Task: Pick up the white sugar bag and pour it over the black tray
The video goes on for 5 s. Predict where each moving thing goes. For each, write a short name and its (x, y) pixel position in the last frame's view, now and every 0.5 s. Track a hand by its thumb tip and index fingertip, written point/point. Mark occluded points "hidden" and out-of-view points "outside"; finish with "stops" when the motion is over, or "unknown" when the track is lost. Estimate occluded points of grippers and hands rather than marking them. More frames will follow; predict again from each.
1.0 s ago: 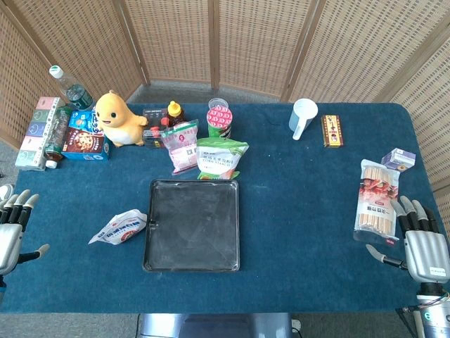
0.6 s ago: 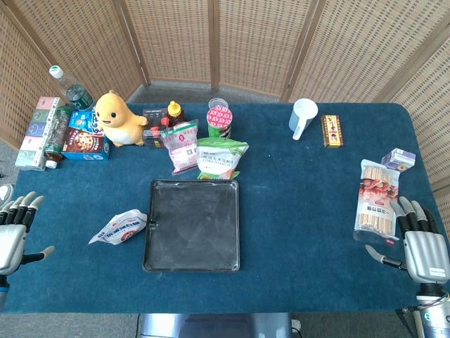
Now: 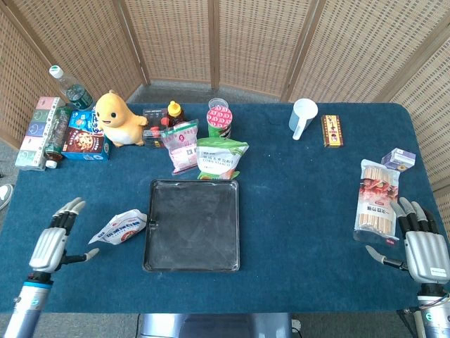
white sugar bag: (121, 227) (121, 227) (124, 223) (121, 215) (118, 215) (135, 210) (145, 213) (145, 210) (144, 210) (140, 209) (138, 206)
left robot hand: (98, 249)/(85, 202) (120, 248)/(107, 202) (129, 235)/(119, 198) (127, 231)/(122, 202) (121, 224)/(118, 203) (127, 214)/(130, 192) (134, 203)/(138, 186) (135, 200)/(121, 188) (137, 202)/(126, 189) (135, 201)/(125, 189) (133, 199)/(122, 186)

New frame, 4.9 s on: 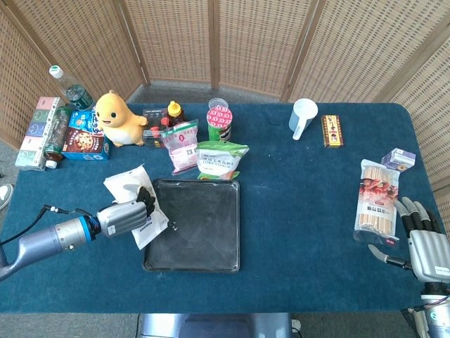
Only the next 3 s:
white sugar bag: (137, 206) (140, 206) (132, 200) (121, 195) (126, 216) (129, 223) (134, 231)
left robot hand: (133, 199)/(124, 187) (131, 200)/(117, 186) (125, 208)/(123, 189) (120, 209)/(117, 187) (120, 225)/(123, 186) (118, 237)/(110, 189) (98, 242)/(84, 194)
right robot hand: (368, 244)/(394, 201) (370, 244)/(395, 200) (367, 245)/(392, 201) (364, 246)/(387, 202) stops

